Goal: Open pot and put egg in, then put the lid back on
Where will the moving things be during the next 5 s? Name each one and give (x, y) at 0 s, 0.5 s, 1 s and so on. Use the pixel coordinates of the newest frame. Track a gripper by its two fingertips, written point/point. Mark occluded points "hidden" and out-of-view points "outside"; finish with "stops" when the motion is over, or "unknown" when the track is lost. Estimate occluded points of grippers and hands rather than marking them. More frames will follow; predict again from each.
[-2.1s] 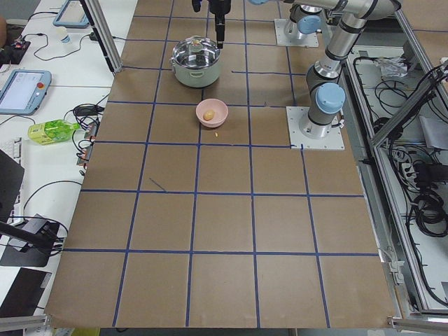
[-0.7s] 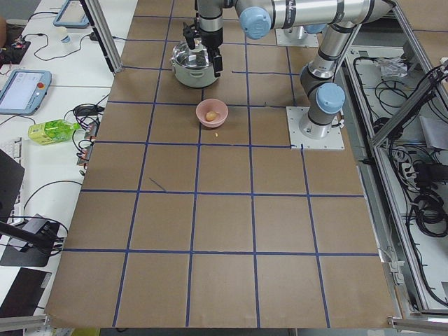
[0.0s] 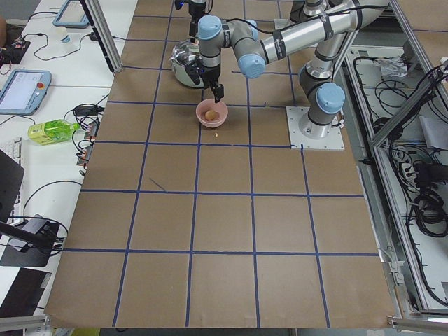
glass pot lid: (195, 52) (195, 52) (195, 52) (195, 52) (195, 52) (195, 52) (195, 52) (194, 48) (195, 41) (201, 23) (208, 5)
robot's left gripper: (217, 103)/(207, 90) (219, 114)/(208, 102) (220, 115)/(208, 103) (220, 115)/(208, 104) (219, 117)/(207, 105) (220, 119)/(208, 108) stops
robot's right gripper: (192, 44)/(196, 34) (194, 47)/(198, 37) (192, 51)/(195, 41) (196, 52)/(197, 41) (196, 52)/(197, 41) (195, 52)/(196, 42) (195, 51)/(196, 43) (195, 51)/(196, 44) (192, 40)/(193, 34) (200, 11)/(202, 6) outside

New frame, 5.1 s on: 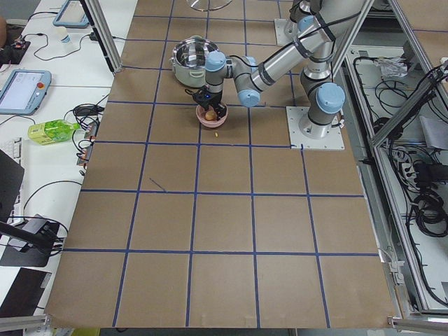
brown egg: (210, 115) (210, 116) (211, 117) (211, 117) (207, 109) (203, 100) (200, 92) (198, 81) (196, 69) (194, 60) hidden
robot's left gripper: (218, 120)/(207, 111) (217, 120)/(208, 112) (215, 119)/(209, 114) (215, 119)/(209, 114) (214, 118)/(209, 114) (210, 114)/(204, 109) (204, 97)/(199, 92) (198, 70)/(193, 64) (196, 60)/(193, 53) (196, 62)/(194, 56) (197, 66)/(195, 60)

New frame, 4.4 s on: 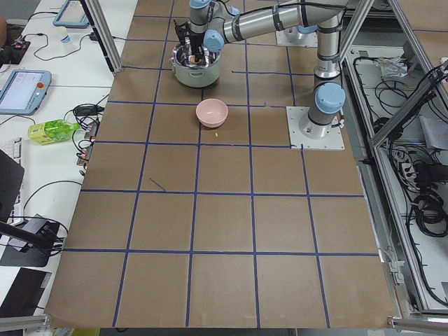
glass pot lid: (209, 0) (209, 0) (209, 0) (209, 0) (207, 1) (198, 12) (195, 30) (193, 47) (194, 48) stops
robot's left gripper: (196, 62)/(193, 55) (197, 65)/(195, 59) (196, 67)/(193, 59) (190, 60)/(187, 51) (200, 64)/(197, 53) (217, 53)/(214, 40) (224, 49)/(221, 35) (220, 48)/(220, 34) stops
robot's right gripper: outside outside outside outside outside (198, 13)/(199, 8) (192, 37)/(193, 31) (191, 45)/(192, 39) (192, 47)/(193, 41) stops

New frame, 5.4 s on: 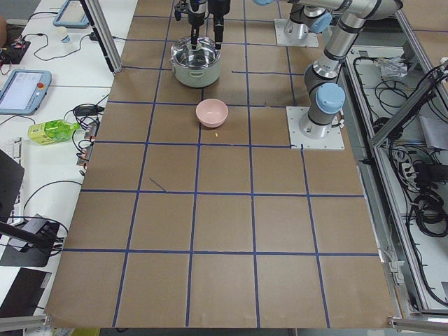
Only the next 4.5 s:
robot's right gripper: (193, 50)/(194, 43) (194, 50)/(195, 44) (194, 50)/(195, 44) (195, 51)/(196, 44) (195, 51)/(196, 44) (195, 49)/(196, 37) (197, 25)/(199, 14) outside outside outside

